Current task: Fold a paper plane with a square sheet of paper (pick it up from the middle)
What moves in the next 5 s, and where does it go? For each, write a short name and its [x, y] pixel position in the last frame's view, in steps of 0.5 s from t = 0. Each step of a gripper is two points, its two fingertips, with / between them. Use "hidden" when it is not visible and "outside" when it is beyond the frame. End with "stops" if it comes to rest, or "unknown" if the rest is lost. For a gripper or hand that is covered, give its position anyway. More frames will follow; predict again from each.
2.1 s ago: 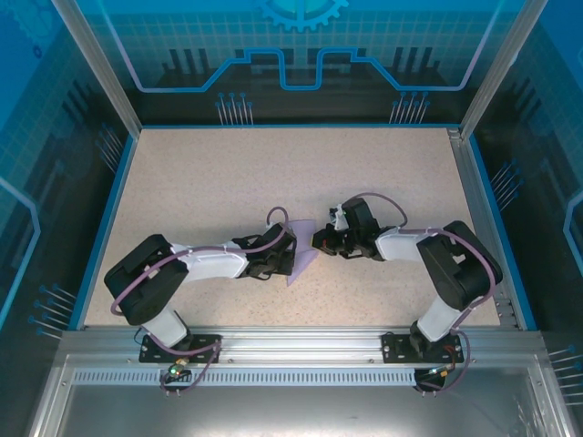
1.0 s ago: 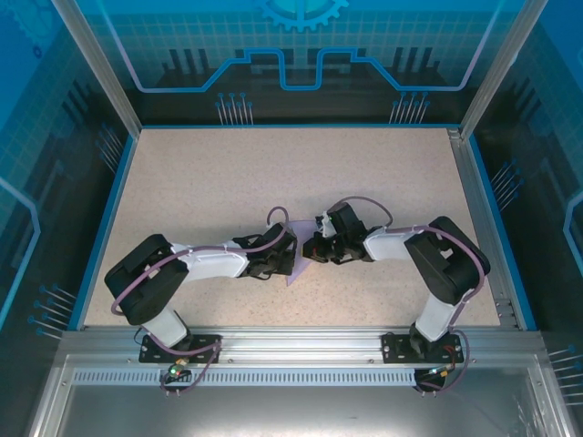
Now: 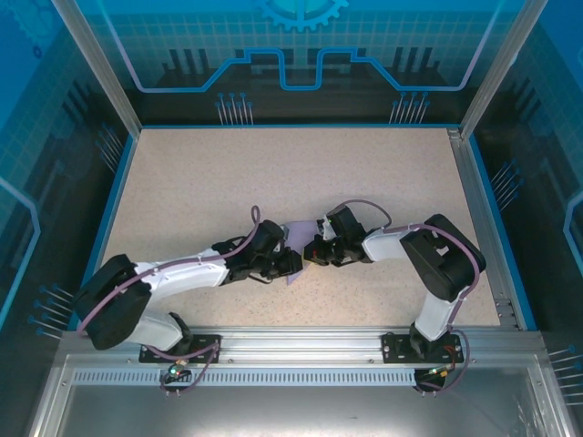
robot's left gripper: [295, 267]/[301, 265] [297, 274]/[302, 272] [293, 280]/[296, 278] [293, 279]/[295, 278] [294, 279]/[295, 278] [294, 279]/[295, 278] [293, 279]/[295, 278] [290, 275]/[298, 272] [298, 273]/[303, 268] [295, 277]/[299, 274] [291, 286]/[295, 283]
robot's right gripper: [304, 258]/[304, 258] [304, 258]/[304, 258] [305, 257]/[305, 257] [296, 257]/[296, 257] [308, 255]/[308, 255] [315, 241]/[315, 241] [302, 258]/[302, 258] stops

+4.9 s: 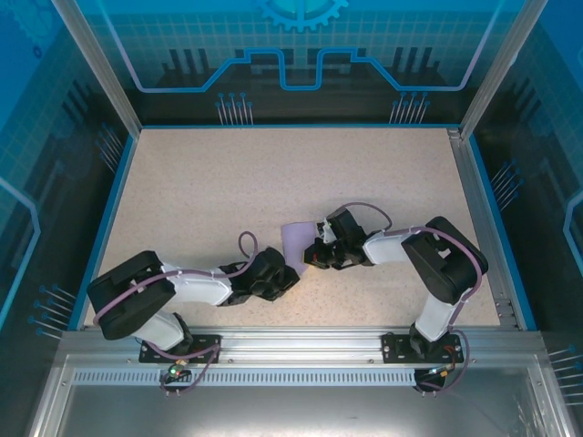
robot's left gripper: [292, 284]/[296, 280] [281, 294]/[287, 290] [290, 281]/[296, 277] [292, 277]/[297, 273] [291, 278]/[294, 276] [291, 278]/[294, 276] [293, 277]/[296, 275] [294, 277]/[297, 275] [292, 277]/[299, 273] [284, 270]/[293, 266] [283, 266]/[292, 262]
robot's right gripper: [305, 261]/[305, 261] [305, 261]/[305, 261] [305, 261]/[305, 261] [305, 261]/[305, 261] [310, 252]/[310, 252] [310, 261]/[310, 261] [330, 240]/[330, 240] [333, 215]/[333, 215] [334, 242]/[338, 244] [325, 249]/[331, 252] [317, 254]/[325, 258]

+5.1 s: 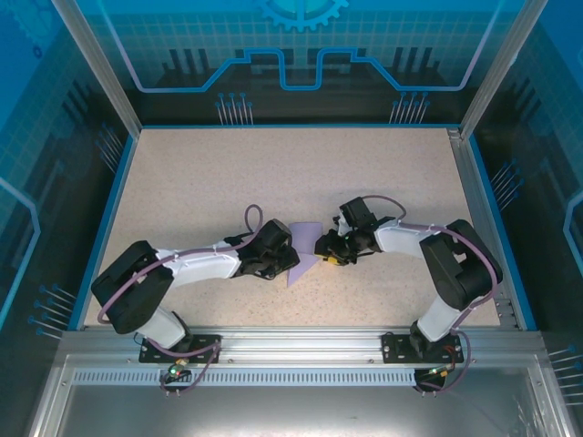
robot's left gripper: [284, 265]/[294, 261] [283, 266]/[292, 261] [281, 265]/[291, 260] [289, 270]/[304, 266] [288, 266]/[307, 266] [287, 271]/[301, 271] [291, 271]/[302, 270] [293, 271]/[299, 271] [292, 269]/[294, 269] [297, 270]/[299, 270] [298, 268]/[301, 268]
robot's right gripper: [316, 254]/[324, 258] [313, 251]/[322, 257] [307, 243]/[315, 248] [302, 233]/[308, 237] [301, 235]/[306, 237] [301, 235]/[306, 238] [302, 236]/[306, 238] [302, 236]/[307, 238] [321, 226]/[331, 232] [317, 244]/[323, 247] [300, 253]/[303, 254]

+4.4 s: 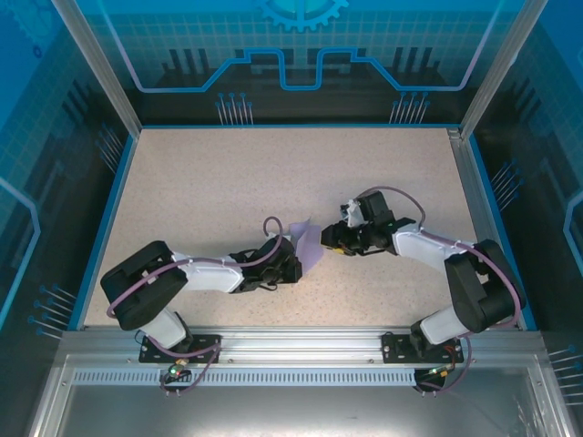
robot's right gripper: [320, 242]/[328, 246] [301, 253]/[304, 254] [298, 251]/[300, 252] [298, 250]/[300, 252] [300, 250]/[302, 251] [313, 248]/[316, 250] [307, 251]/[310, 252] [297, 250]/[300, 251] stops

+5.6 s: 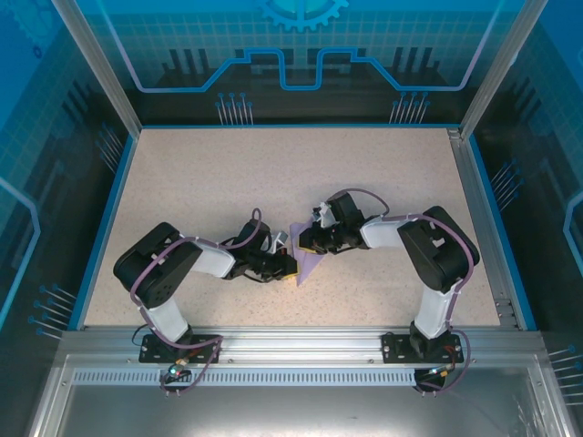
robot's left gripper: [298, 272]/[299, 272] [298, 272]/[299, 271] [298, 273]/[302, 271] [298, 274]/[302, 272] [298, 275]/[299, 274] [298, 276]/[300, 275] [298, 277]/[299, 277] [297, 279]/[298, 278] [295, 281]/[298, 281] [294, 282]/[297, 282] [280, 271]/[288, 268]

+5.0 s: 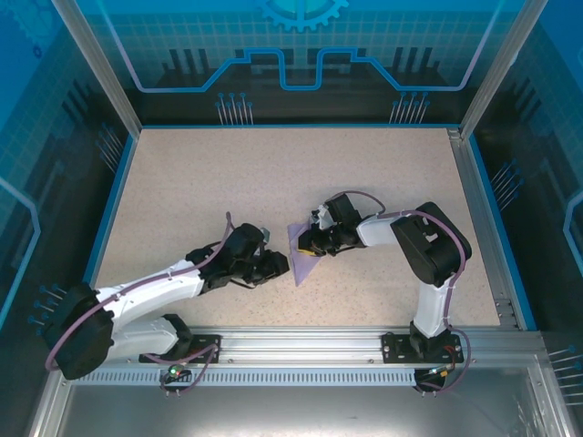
robot's left gripper: [280, 272]/[288, 268] [297, 265]/[302, 262] [298, 271]/[302, 268] [295, 279]/[298, 277] [303, 273]/[307, 271] [297, 283]/[300, 280] [271, 292]/[276, 288] [272, 269]/[277, 264] [289, 263]/[291, 262] stops
robot's right gripper: [298, 249]/[300, 250] [297, 249]/[300, 250] [297, 249]/[300, 250] [297, 249]/[300, 250] [297, 249]/[300, 251] [297, 249]/[299, 251] [293, 249]/[295, 250] [291, 248]/[293, 249] [290, 247]/[293, 249] [292, 246]/[296, 248] [288, 243]/[288, 243]

